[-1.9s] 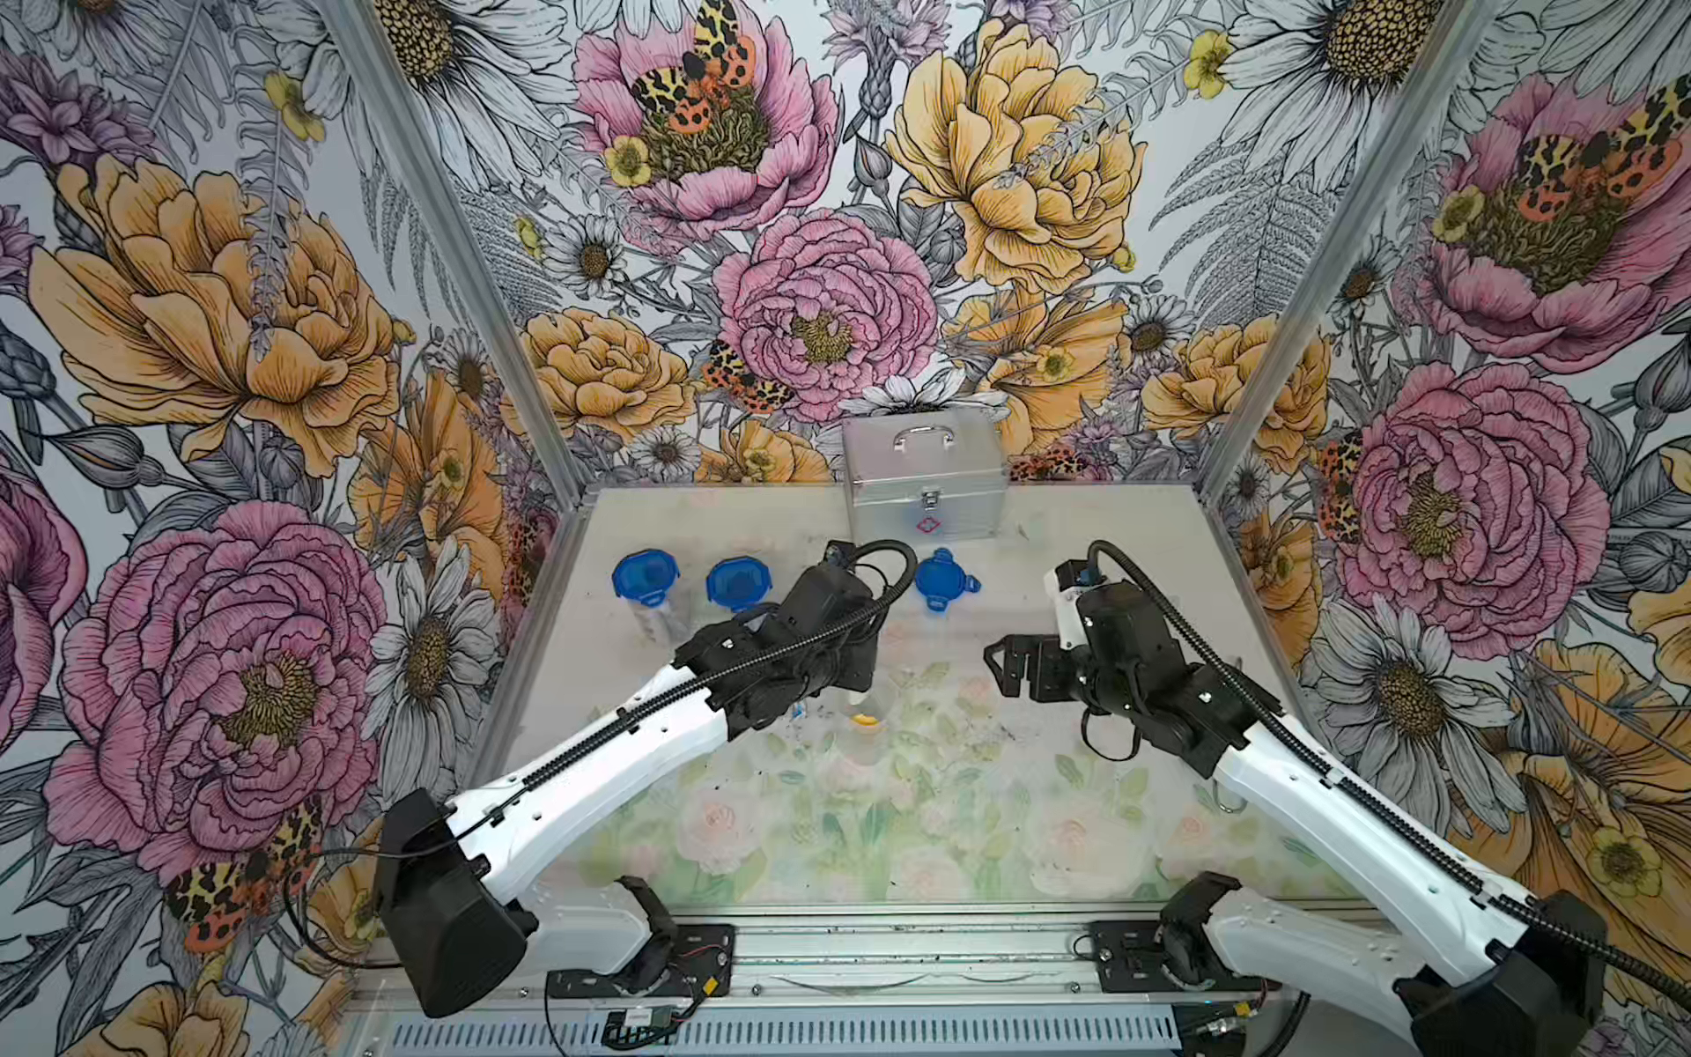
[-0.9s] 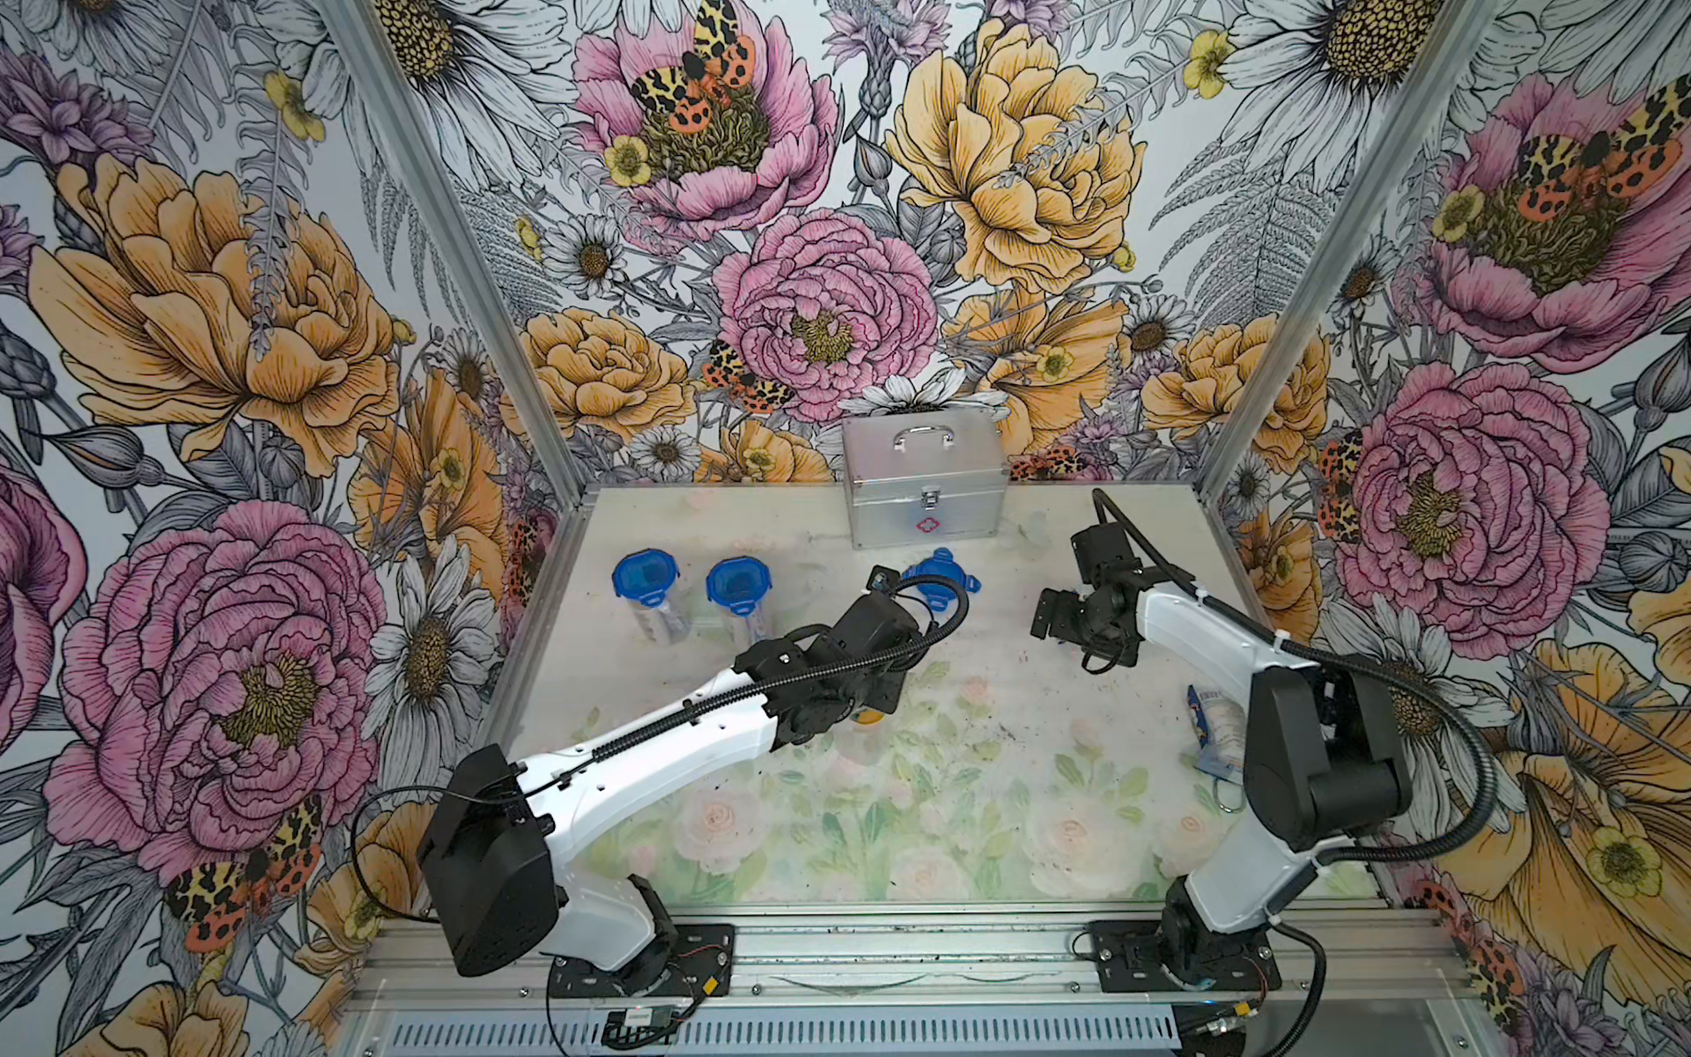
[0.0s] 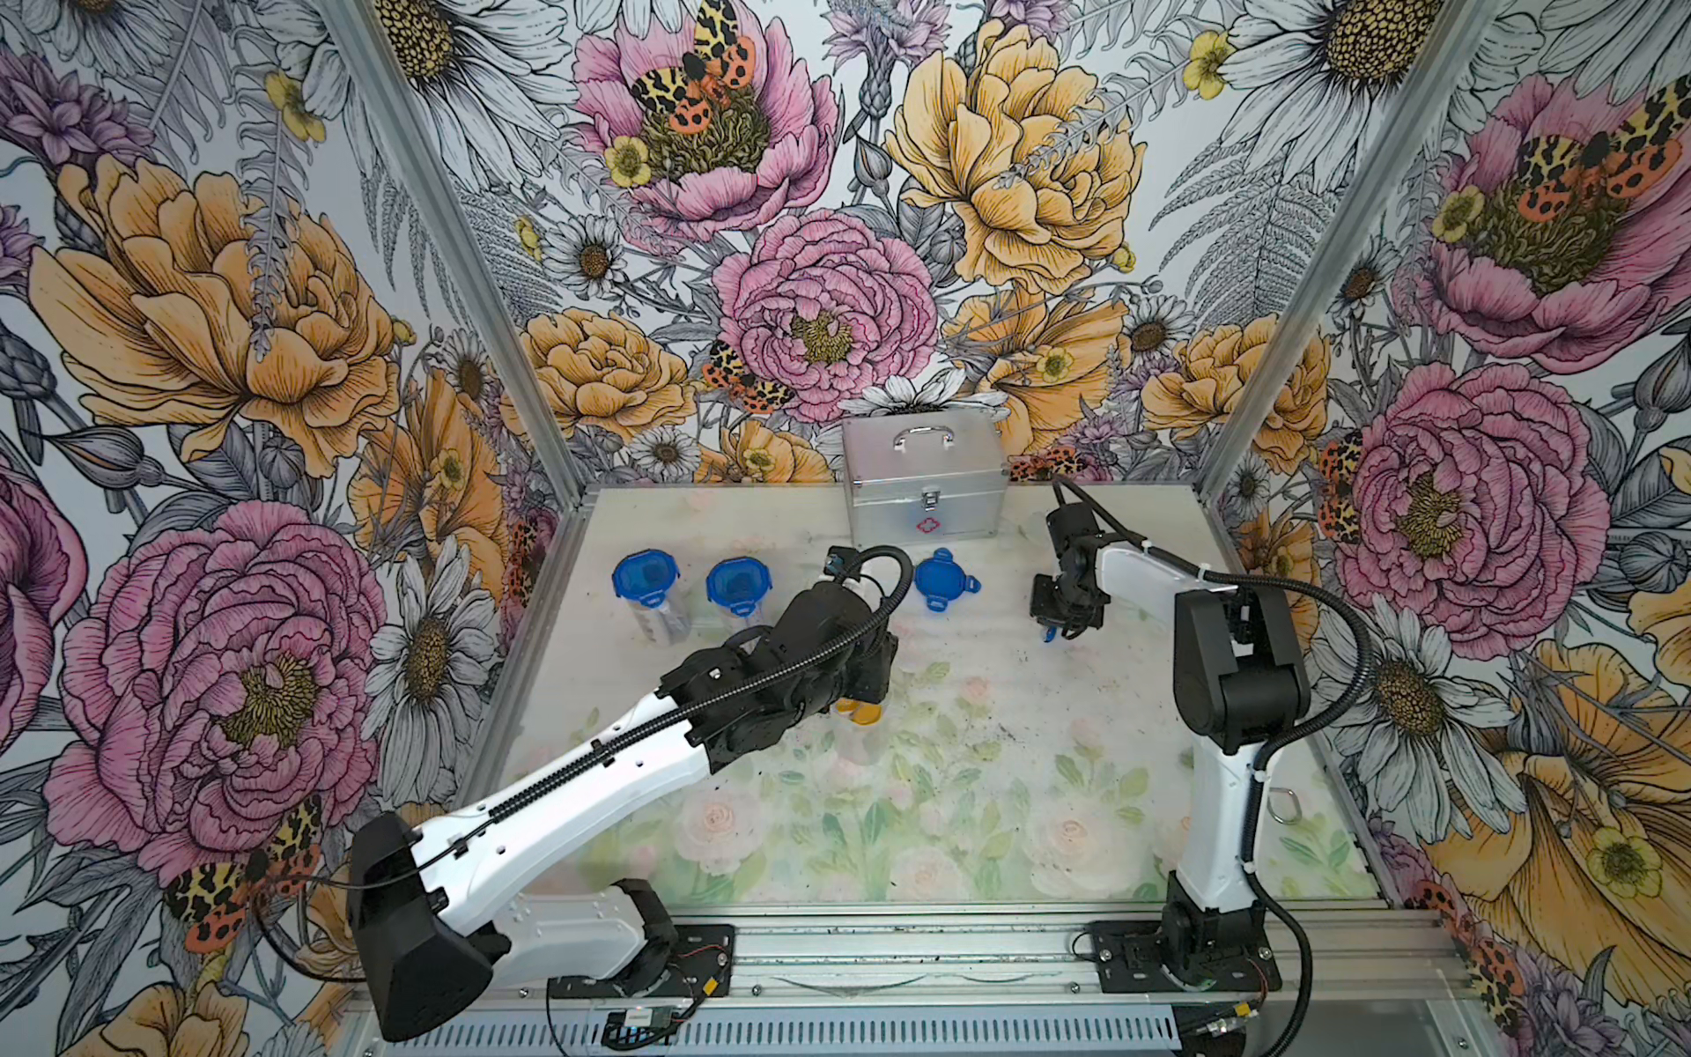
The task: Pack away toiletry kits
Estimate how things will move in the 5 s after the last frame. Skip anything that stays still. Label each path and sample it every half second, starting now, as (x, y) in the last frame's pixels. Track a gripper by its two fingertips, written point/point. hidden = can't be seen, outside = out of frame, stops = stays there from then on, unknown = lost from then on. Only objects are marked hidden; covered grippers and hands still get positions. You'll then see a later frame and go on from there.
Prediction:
blue toothbrush: (1054, 618) hidden (951, 634) (933, 644) (920, 651) (898, 655) (880, 658) hidden hidden hidden hidden
robot's left gripper: (859, 637)/(895, 643) (798, 631)/(850, 612) (839, 635)/(889, 606) (907, 633)/(950, 611) (918, 637)/(938, 627) (902, 642)/(912, 638) (867, 626)/(879, 627) (870, 636)/(882, 638) (874, 643)/(886, 645) (870, 657)/(882, 658) (853, 651)/(899, 655)
robot's right gripper: (1042, 620)/(1058, 623) (1022, 630)/(1034, 630) (979, 642)/(991, 636) (934, 678)/(944, 669) (920, 675)/(931, 667) (901, 684)/(927, 662) (932, 676)/(980, 653) (952, 659)/(1002, 645) (957, 654)/(1008, 641) (963, 651)/(1014, 637) (965, 647)/(1020, 633)

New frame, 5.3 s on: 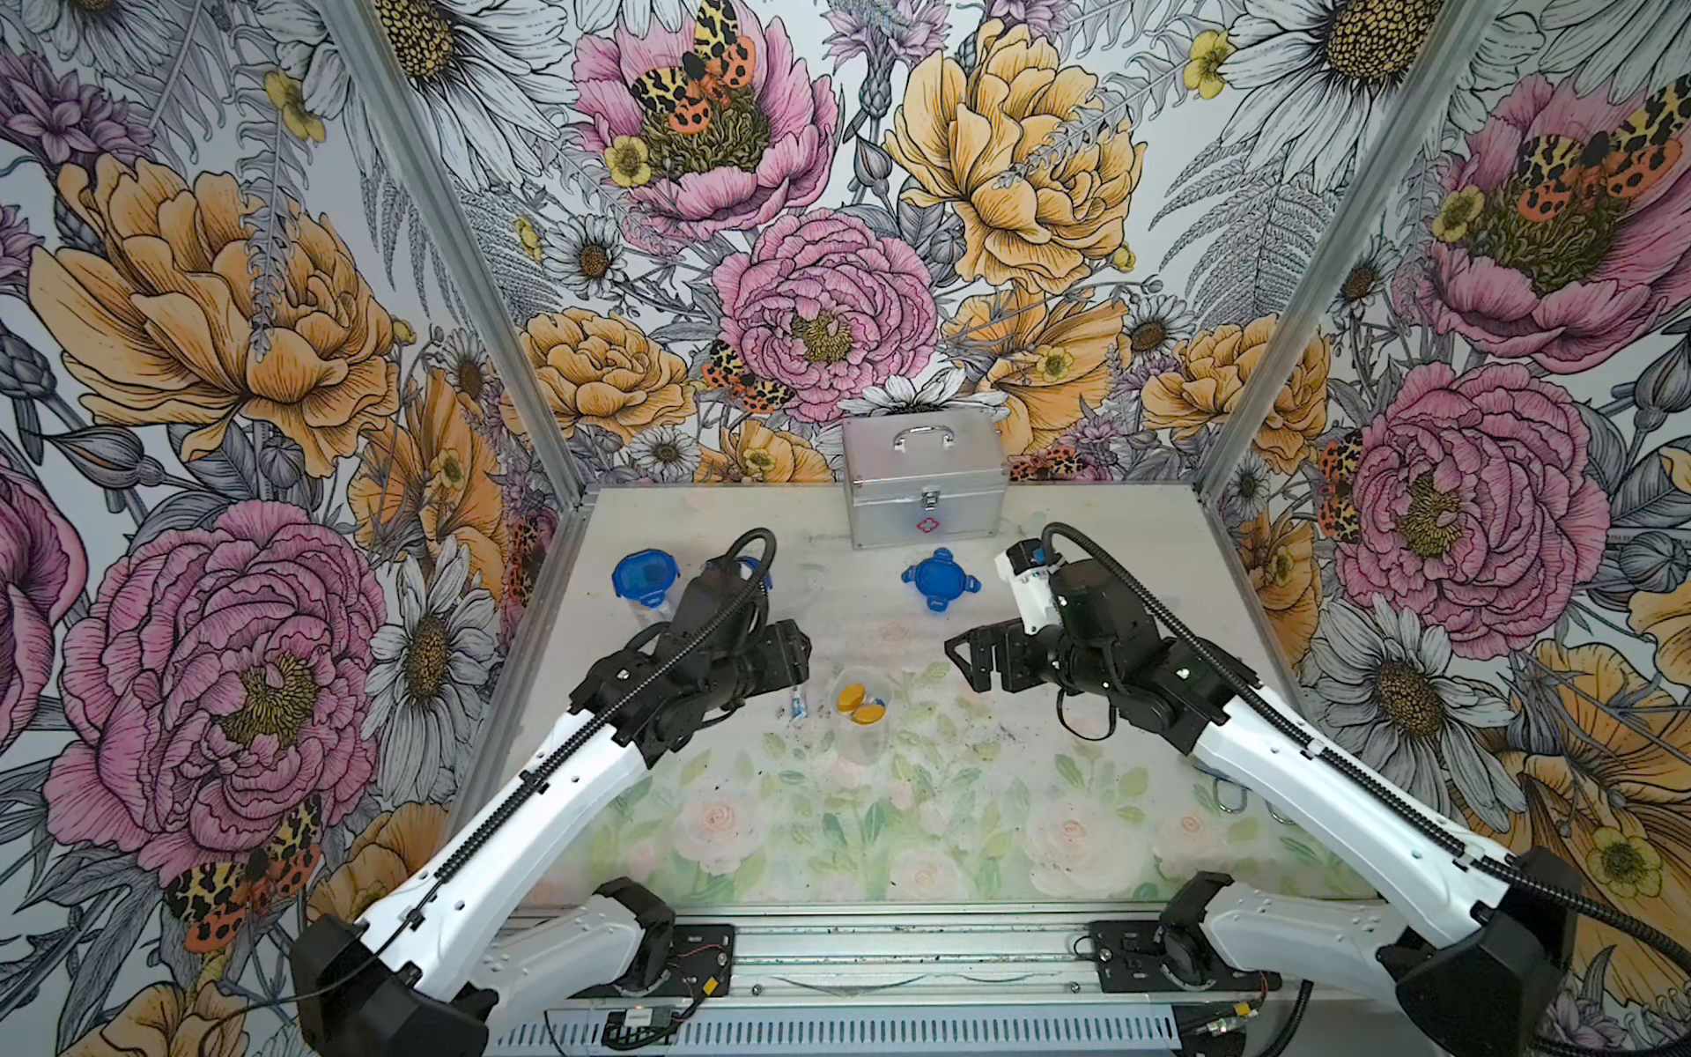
small toothpaste tube: (798, 690) (798, 690) hidden hidden hidden (783, 662) (797, 673) (849, 670) (863, 668) stops
robot's left gripper: (762, 660)/(811, 647) (755, 720)/(796, 706) (787, 712)/(814, 705) (802, 711)/(806, 710) (775, 682)/(779, 682) (801, 705)/(805, 706) (815, 706)/(819, 707) (760, 709)/(796, 705) (745, 711)/(780, 701) (754, 695)/(790, 684) (763, 685)/(799, 674)
robot's right gripper: (946, 647)/(1008, 631) (933, 650)/(995, 633) (940, 646)/(1003, 631) (956, 646)/(1019, 637) (918, 630)/(974, 625) (806, 663)/(846, 655) (797, 679)/(803, 677) (842, 658)/(848, 656) (853, 643)/(859, 640) (859, 655)/(864, 652) (858, 665)/(873, 657)

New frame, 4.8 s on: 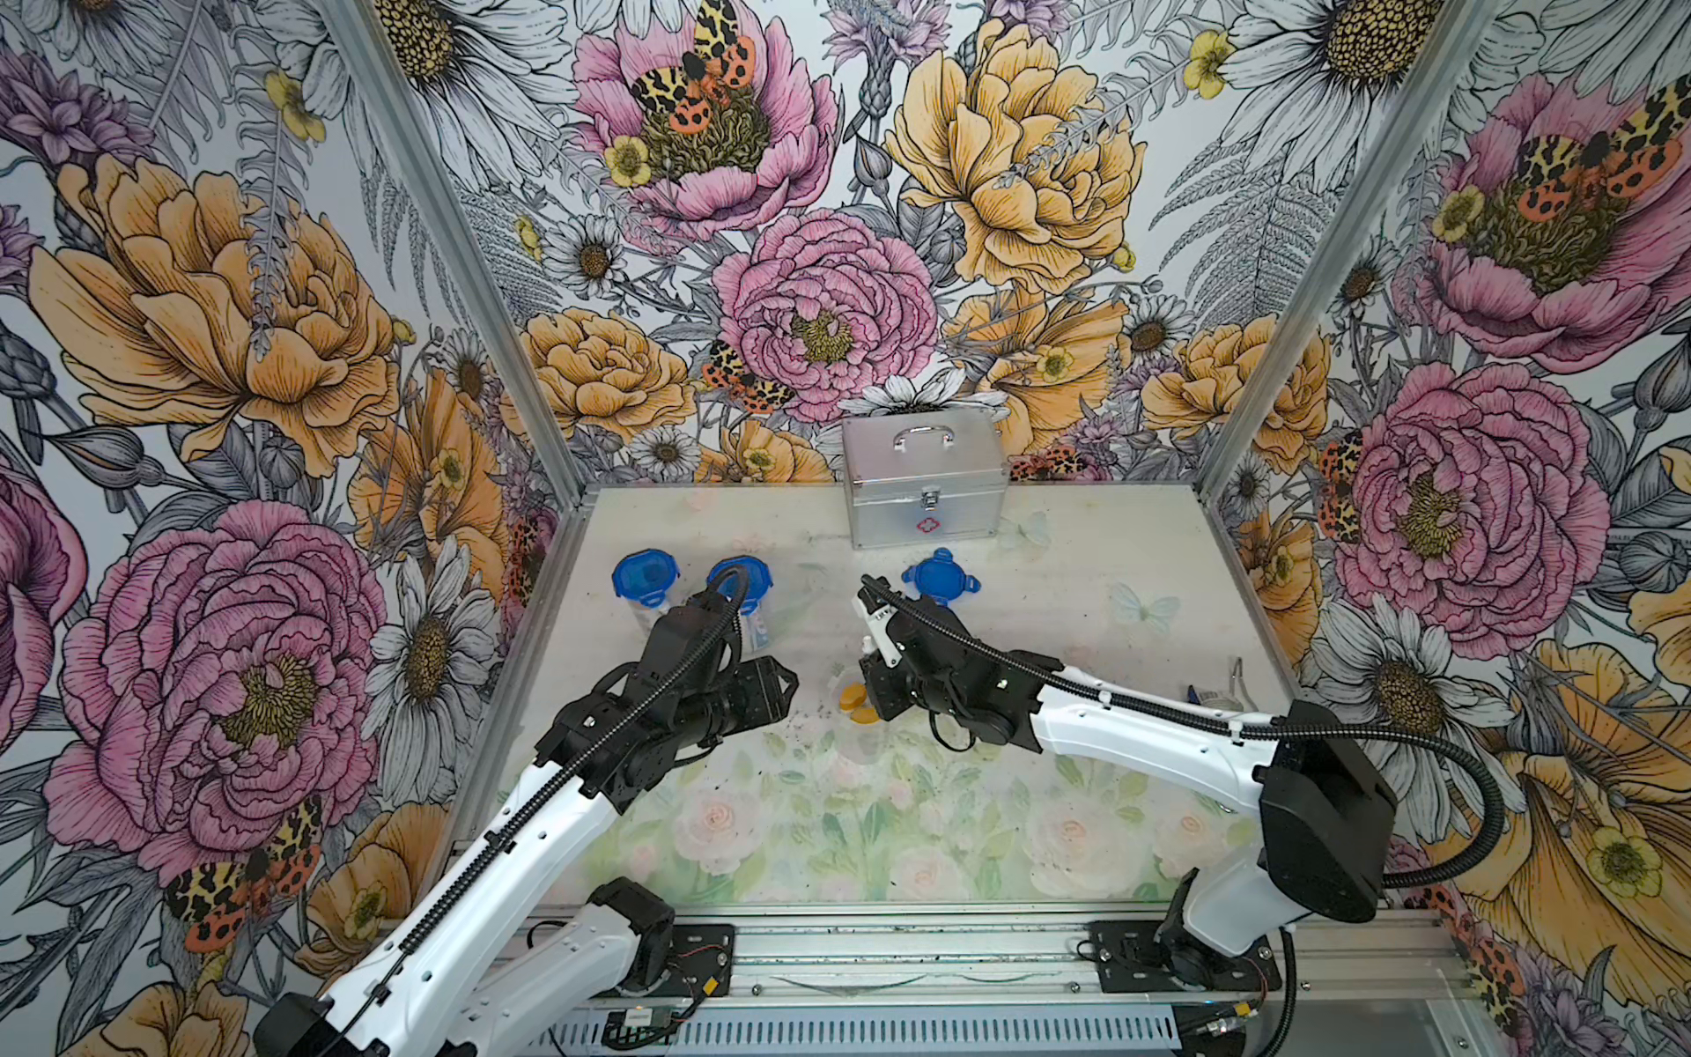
small toothpaste tube: (867, 666) (859, 666) (863, 666) (869, 668) (872, 669) (867, 671) (861, 682) (864, 690) stops
robot's left gripper: (760, 691)/(795, 680) (765, 683)/(801, 672) (791, 652)/(823, 643) (837, 633)/(862, 628) (848, 641)/(866, 638) (848, 644)/(865, 641) (846, 647)/(864, 644) (851, 654)/(867, 651) (847, 659)/(849, 658) (813, 666)/(838, 660) (776, 668)/(838, 647)
robot's right gripper: (863, 662)/(869, 658) (856, 667)/(875, 656) (864, 670)/(882, 660) (868, 685)/(884, 676) (869, 683)/(883, 676) (867, 687)/(882, 679) (873, 688)/(887, 680) (881, 681)/(895, 674) (884, 642)/(913, 631) (947, 569)/(1008, 574) (923, 577)/(978, 571)

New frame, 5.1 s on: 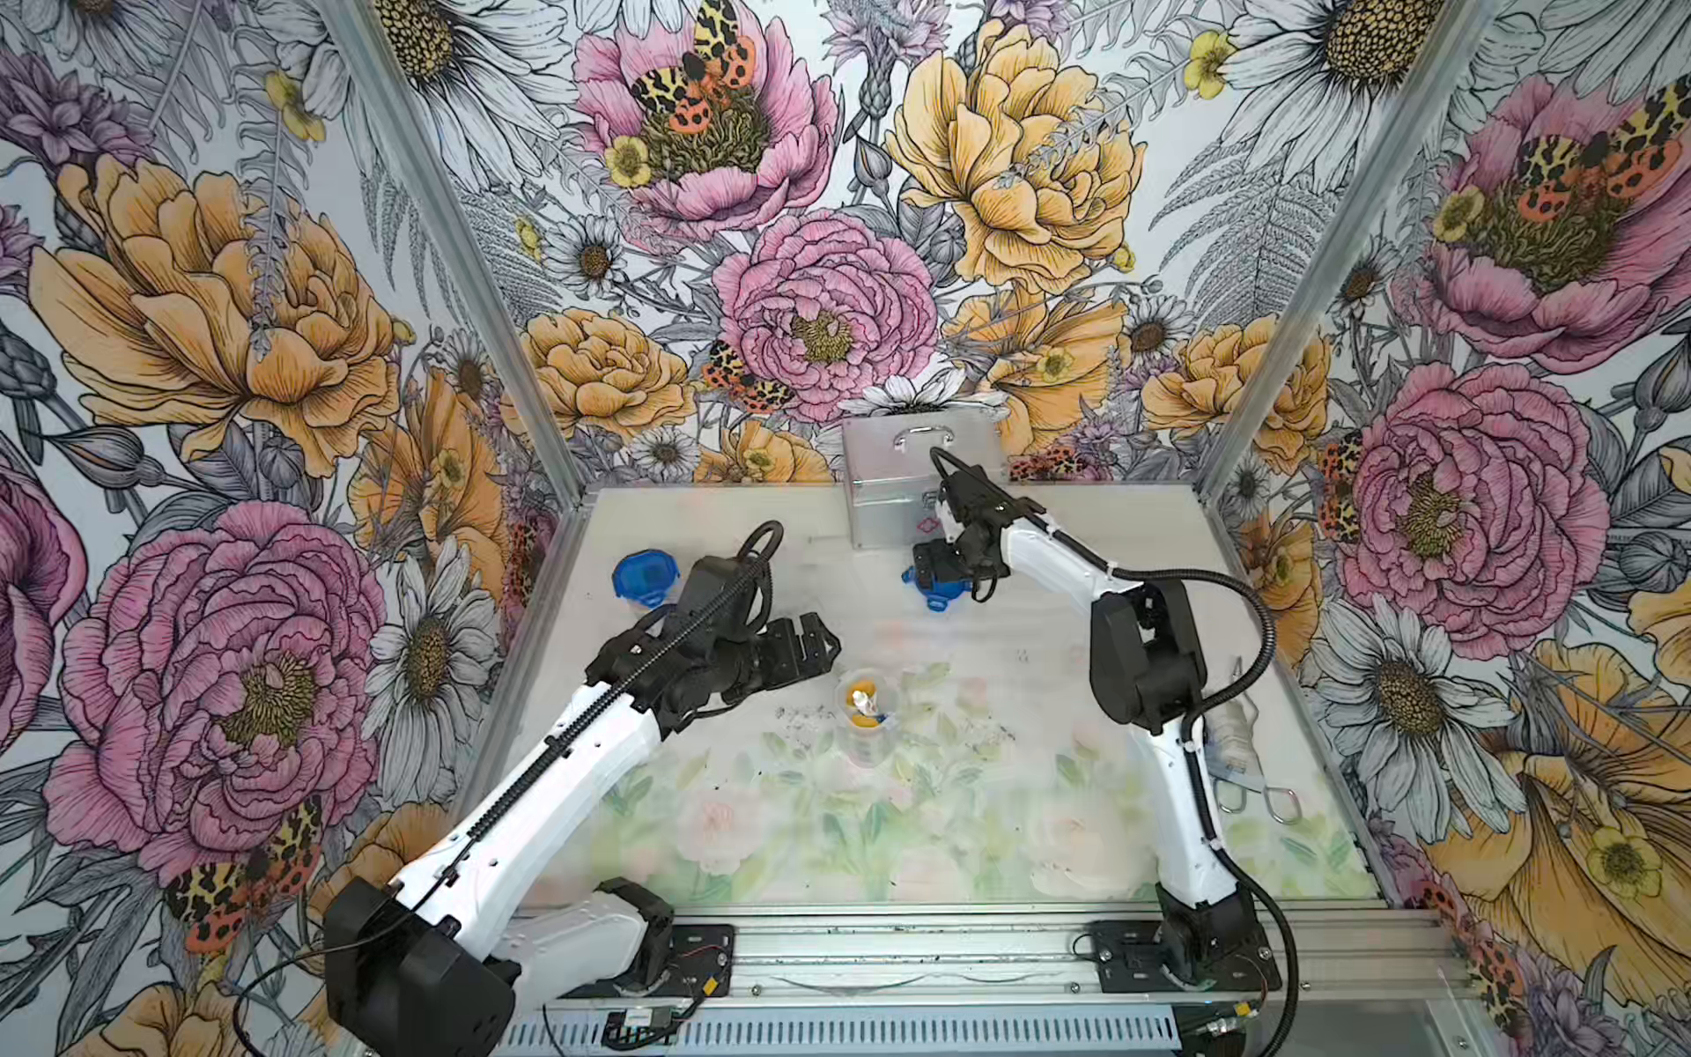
blue container lid: (941, 579) (941, 581) (941, 583) (943, 576) (893, 643) (872, 672) (861, 687) stops
robot's left gripper: (775, 669)/(837, 647) (767, 667)/(828, 642) (764, 666)/(825, 640) (745, 680)/(806, 651) (724, 694)/(784, 663) (718, 700)/(777, 670) (714, 710)/(772, 676) (719, 713)/(776, 679) (725, 716)/(782, 682) (729, 710)/(786, 677) (760, 713)/(819, 685)
robot's right gripper: (921, 574)/(976, 567) (916, 586)/(967, 572) (920, 594)/(963, 578) (921, 581)/(968, 565) (875, 643)/(933, 624) (849, 694)/(903, 655) (858, 703)/(897, 652) (856, 712)/(888, 658) stops

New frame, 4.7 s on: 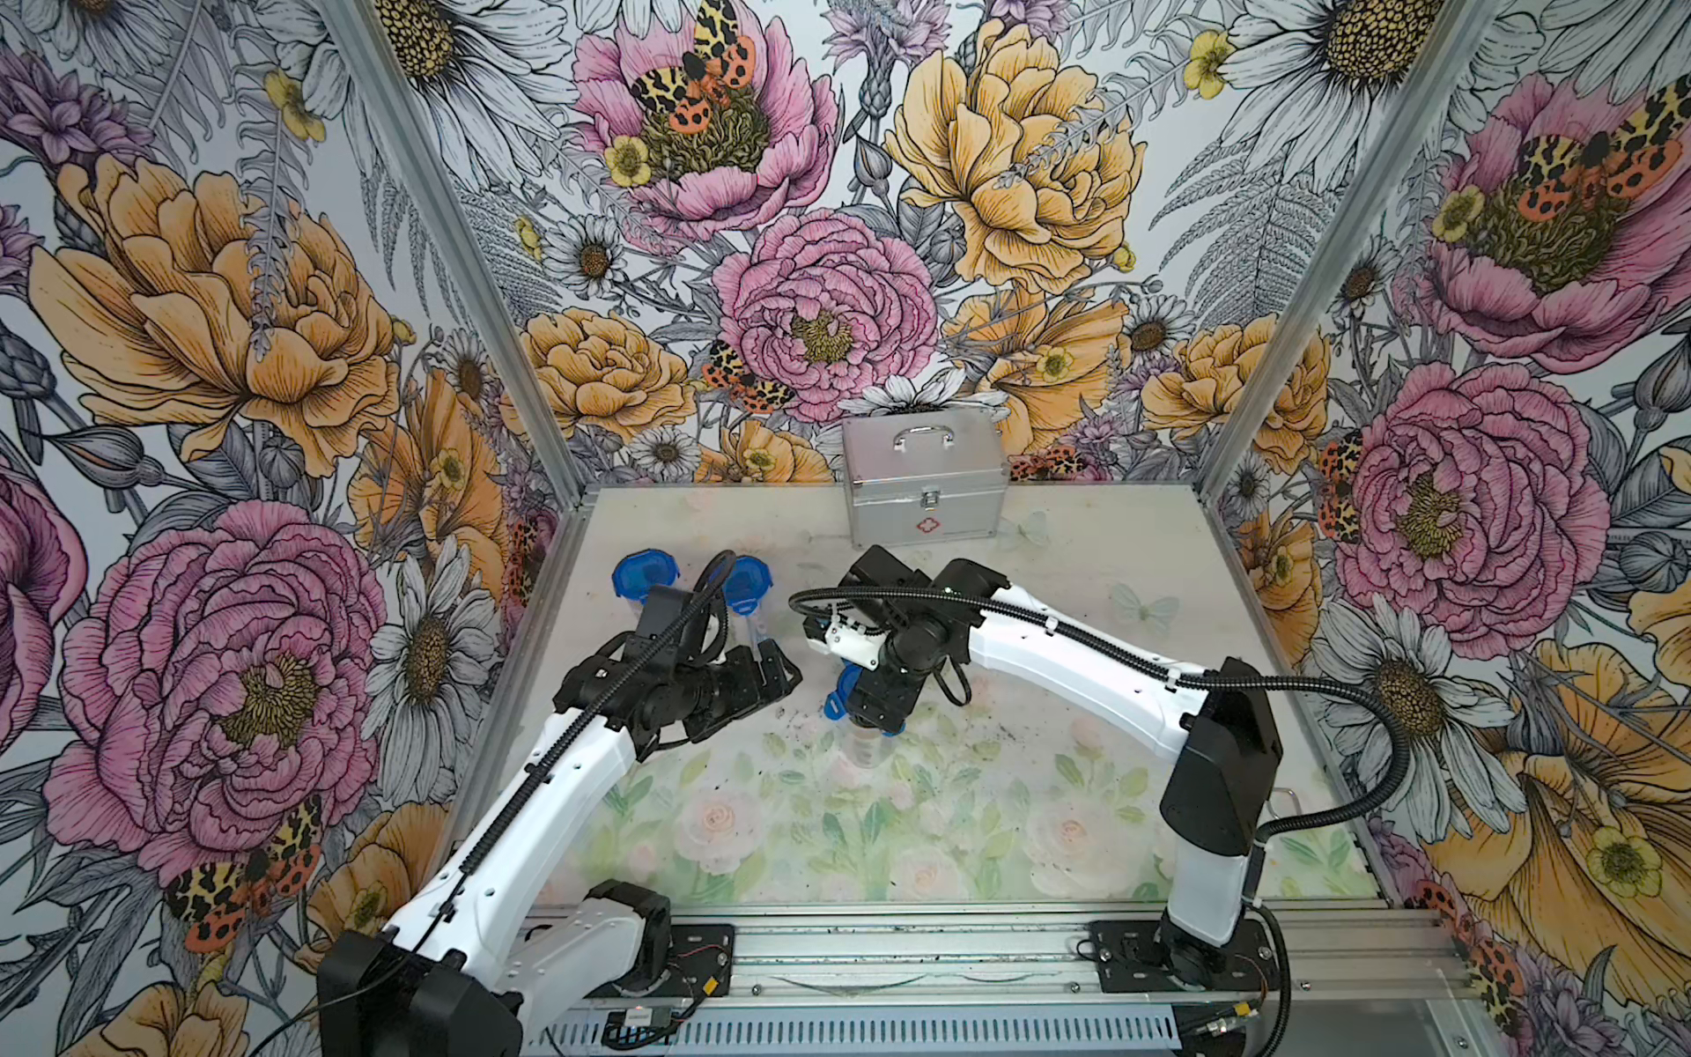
robot's left gripper: (741, 709)/(799, 677) (765, 712)/(824, 685) (764, 712)/(822, 683) (762, 712)/(820, 681) (760, 713)/(819, 682) (770, 709)/(824, 679) (779, 717)/(829, 684) stops

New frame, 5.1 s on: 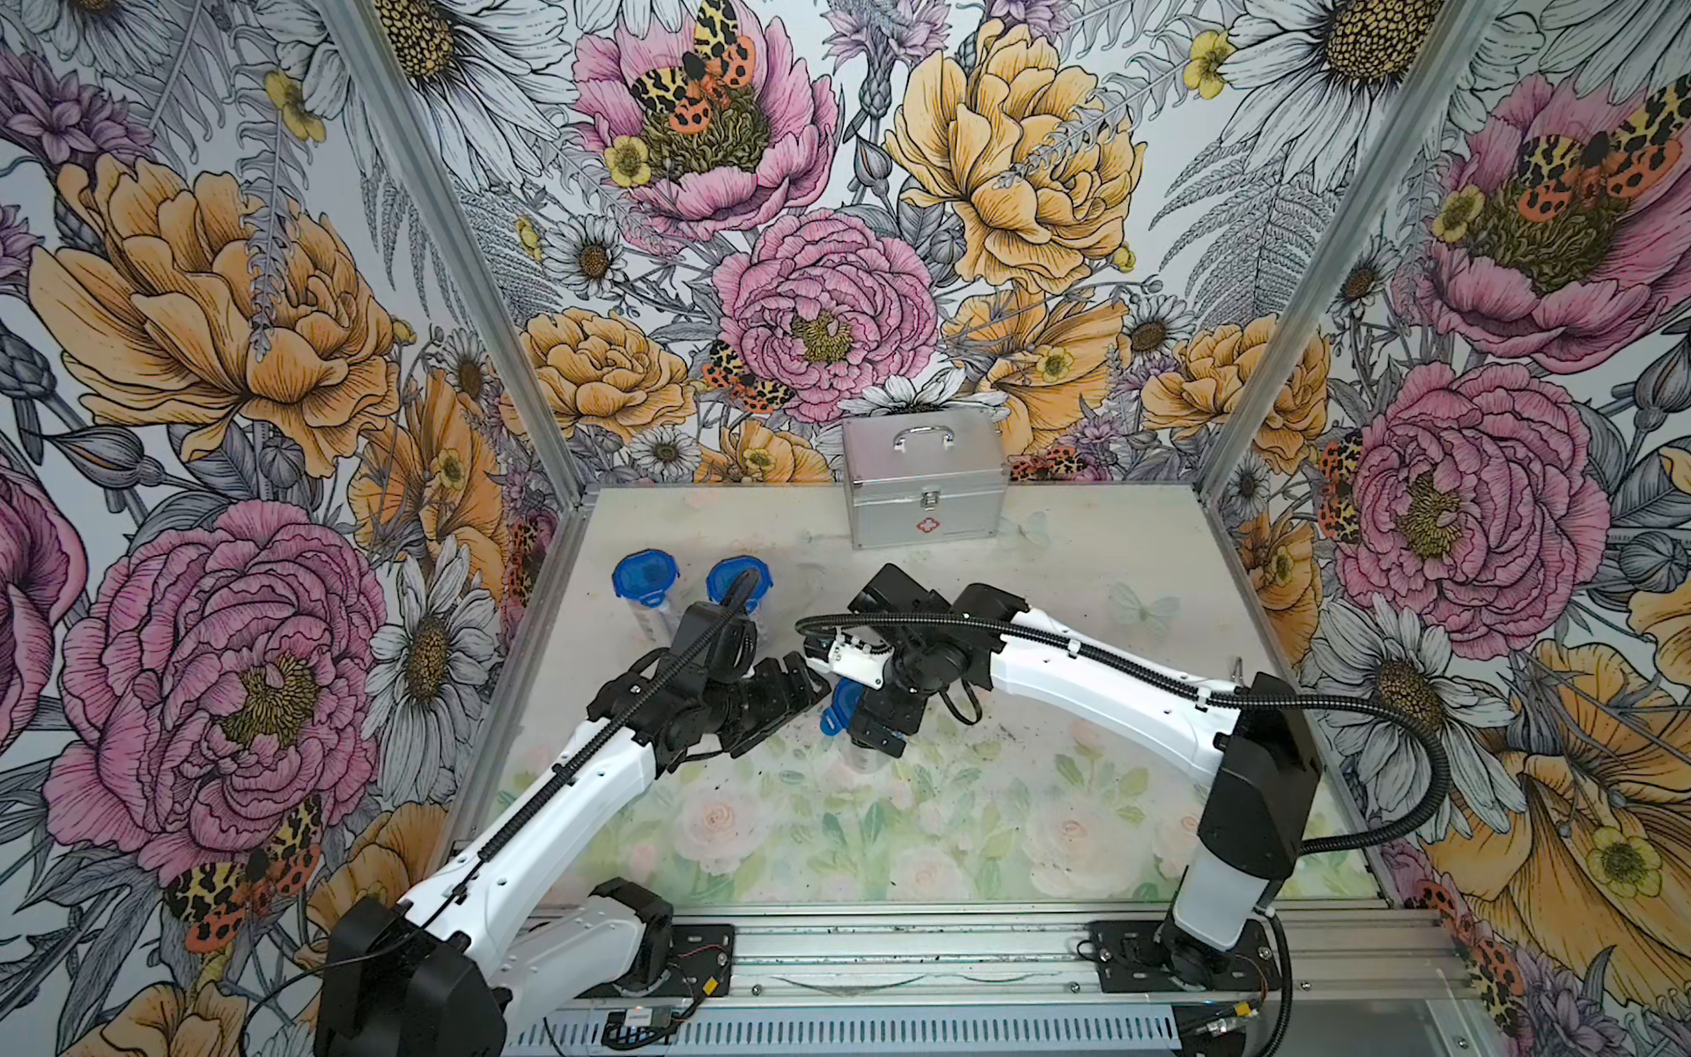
robot's left gripper: (778, 722)/(828, 688) (777, 713)/(831, 682) (800, 692)/(863, 678) (794, 706)/(858, 697) (799, 709)/(863, 701) (799, 711)/(862, 702) (800, 712)/(861, 702) (786, 709)/(846, 695) (809, 719)/(849, 706) (822, 724)/(855, 712) (832, 731)/(863, 719)
robot's right gripper: (856, 741)/(881, 673) (856, 733)/(884, 667) (895, 685)/(944, 656) (894, 692)/(934, 672) (886, 686)/(920, 669) (881, 696)/(905, 684) stops

